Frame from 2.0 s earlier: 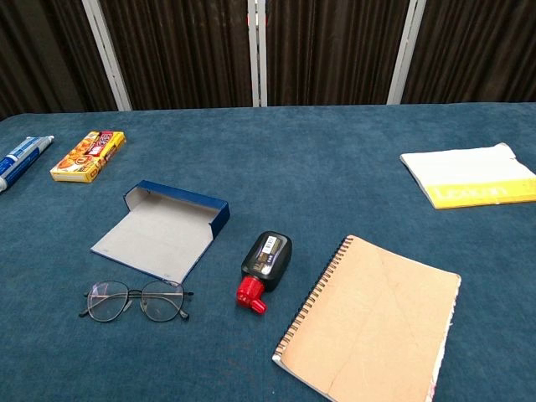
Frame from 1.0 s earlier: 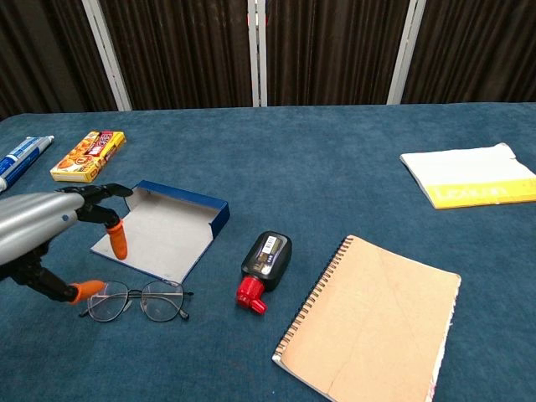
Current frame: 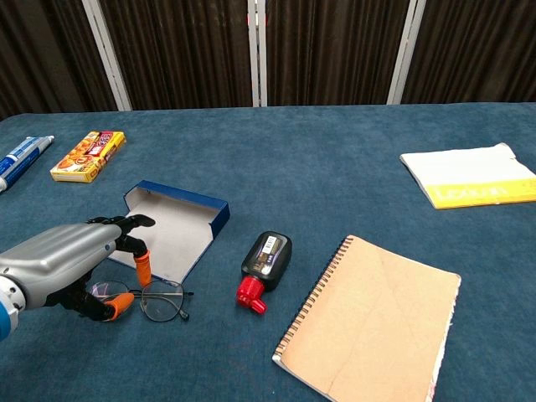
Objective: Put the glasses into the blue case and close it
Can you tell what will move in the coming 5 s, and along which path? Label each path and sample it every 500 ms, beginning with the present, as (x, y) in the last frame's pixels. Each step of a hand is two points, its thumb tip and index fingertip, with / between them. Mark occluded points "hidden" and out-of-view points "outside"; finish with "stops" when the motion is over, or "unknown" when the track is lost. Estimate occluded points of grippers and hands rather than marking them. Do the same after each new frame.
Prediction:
thin-framed glasses: (136, 301) (132, 304) (134, 250) (153, 209) (159, 213) (169, 220) (169, 220) (173, 218) (174, 212) (167, 209) (167, 209)
left robot hand: (134, 296)/(146, 286) (134, 297)/(137, 299) (130, 245)/(133, 242) (150, 203)/(153, 204) (155, 210)/(164, 195) (148, 229)/(190, 146) (162, 229)/(205, 150) (178, 223)/(215, 148) (179, 210)/(219, 138) (162, 203)/(204, 131) (147, 206)/(190, 131)

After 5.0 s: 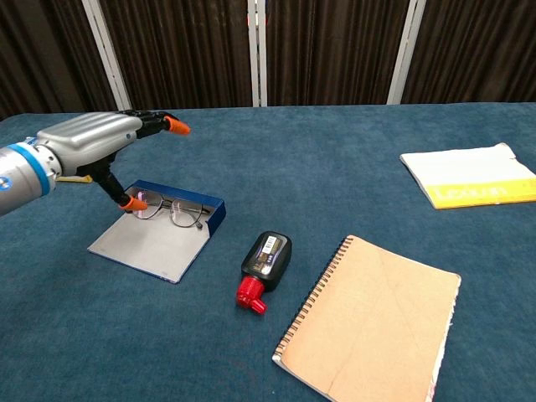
thin-framed glasses: (167, 209) (167, 209) (167, 209) (167, 209) (167, 209) (168, 207) (173, 203) (166, 212) (141, 235) (131, 258) hidden
blue glasses case: (160, 228) (160, 228) (160, 228) (160, 228) (160, 228) (162, 223) (167, 209) (163, 219) (134, 235) (128, 253) (129, 260)
left robot hand: (147, 206)/(190, 131) (121, 244)/(145, 208) (122, 261)/(143, 234) (128, 269)/(149, 242) (130, 270)/(151, 243) (133, 257)/(151, 238) (136, 226)/(152, 225) (134, 228)/(142, 227) (95, 219)/(104, 224) (108, 235)/(116, 236) (113, 239)/(148, 171)

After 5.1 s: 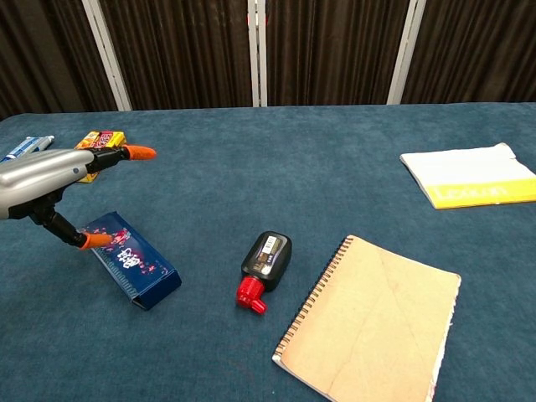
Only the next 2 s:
left robot hand: (113, 240)/(156, 154) (103, 268)/(166, 185) (113, 275)/(178, 200) (118, 272)/(155, 235) (114, 271)/(170, 200)

